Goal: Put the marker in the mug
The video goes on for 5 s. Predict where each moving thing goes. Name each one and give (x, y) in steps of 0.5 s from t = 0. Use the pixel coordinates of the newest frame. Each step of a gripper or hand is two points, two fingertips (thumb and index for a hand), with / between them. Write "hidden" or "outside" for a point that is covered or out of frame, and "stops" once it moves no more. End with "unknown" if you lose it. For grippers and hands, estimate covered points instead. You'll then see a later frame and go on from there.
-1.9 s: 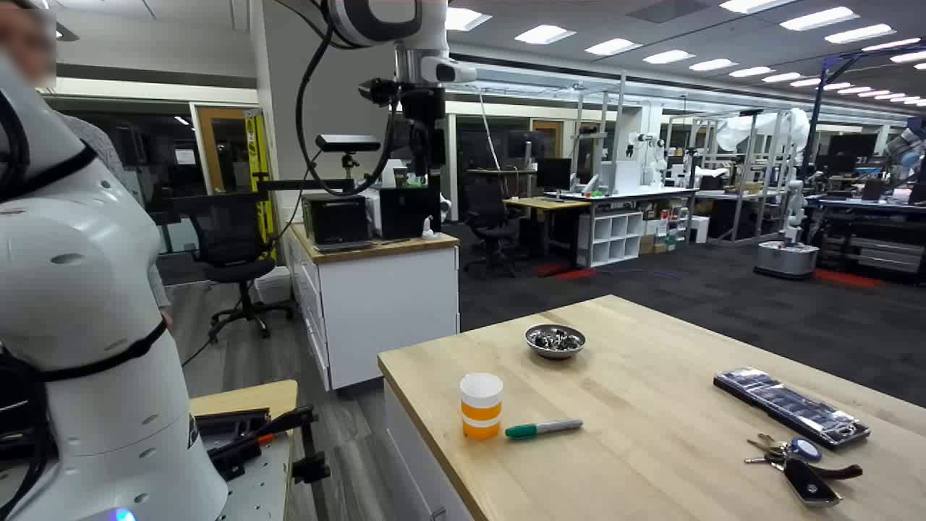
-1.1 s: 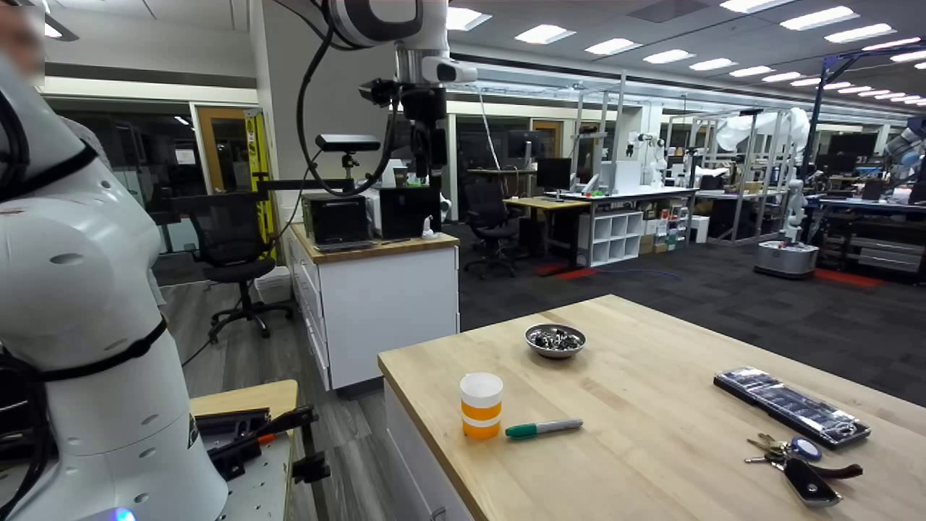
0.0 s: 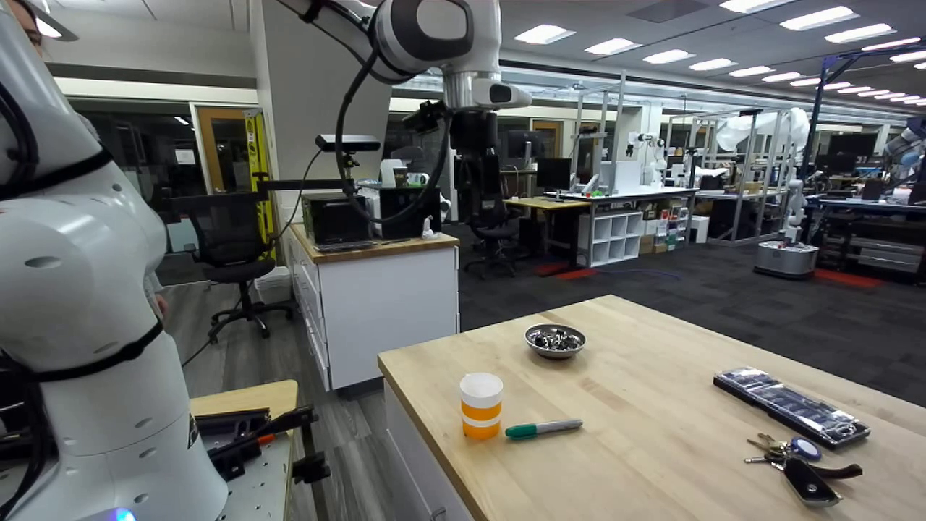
person's hand: (164, 307)/(159, 317) (170, 301)/(166, 310) (179, 313)/(168, 321) (185, 315)/(176, 325) (187, 306)/(182, 317) (190, 297)/(187, 307) (197, 292)/(195, 301) stops
gripper: (488, 224)/(470, 216) (511, 255)/(489, 244) (507, 282)/(487, 267) (514, 286)/(491, 273) (547, 321)/(520, 305) (577, 360)/(547, 339) (591, 391)/(560, 366) (587, 410)/(558, 382) (568, 411)/(543, 383) (554, 413)/(531, 385) (540, 430)/(520, 399)

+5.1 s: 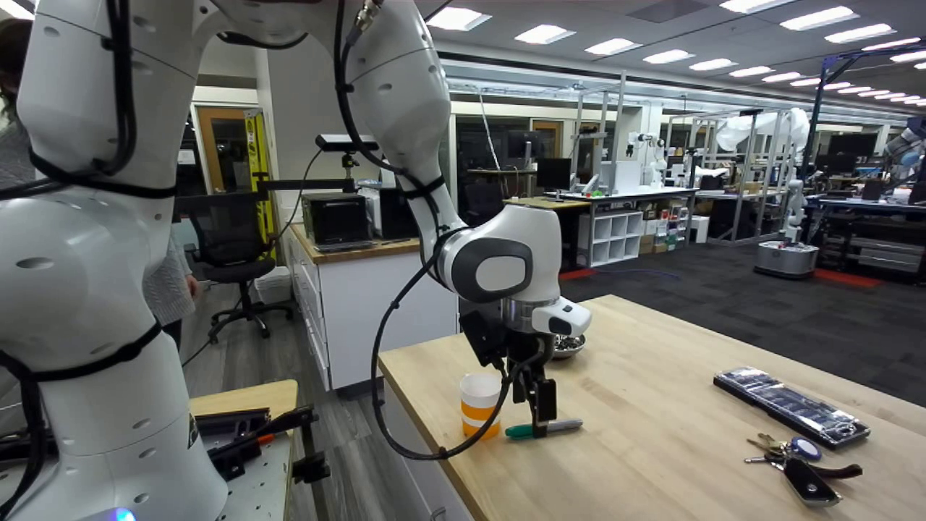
green-capped marker: (544, 428) (544, 428) (544, 428) (545, 428) (547, 428) (568, 416) (573, 382) (532, 371) (490, 359) (452, 350) (429, 352)
person's hand: (195, 288)/(192, 298) (195, 290)/(192, 298) (192, 291)/(190, 300) (192, 292)/(189, 300) (191, 294)/(188, 302) (192, 300)/(187, 310) (185, 307)/(176, 317) outside outside outside outside
gripper: (539, 434)/(520, 402) (538, 443)/(521, 409) (530, 450)/(515, 417) (533, 440)/(526, 423) (532, 432)/(529, 425) (555, 423)/(551, 416) (562, 388)/(557, 382) (537, 351)/(532, 346) (493, 347)/(486, 343) (445, 354)/(437, 349) (426, 354)/(416, 350)

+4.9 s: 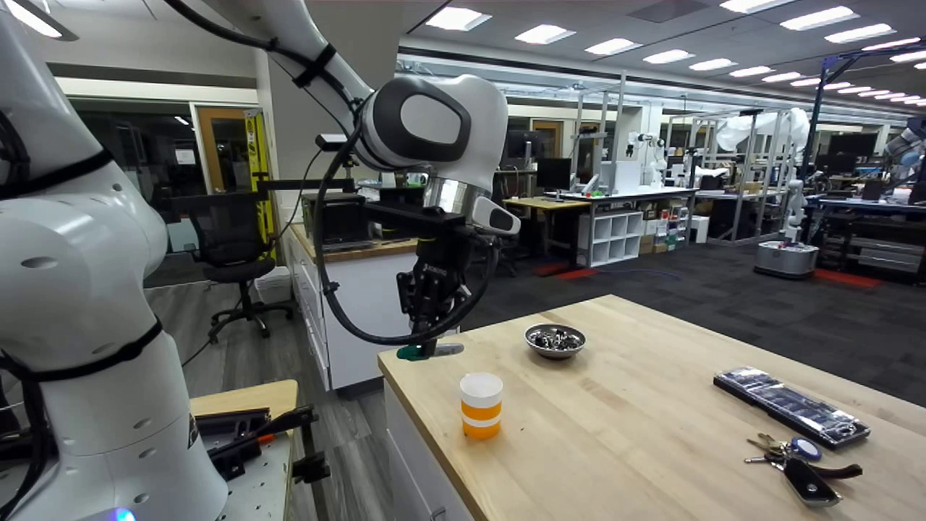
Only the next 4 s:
green-capped marker: (428, 352) (431, 353) (445, 356) (459, 362) (465, 367) (469, 371) (471, 379) (476, 404) (475, 405)
gripper: (427, 354)/(418, 350) (428, 355)/(418, 351) (448, 356)/(437, 352) (464, 362)/(453, 358) (475, 365)/(464, 361) (477, 369)/(466, 365) (478, 372)/(467, 367) (493, 371)/(461, 358) (515, 358)/(465, 339)

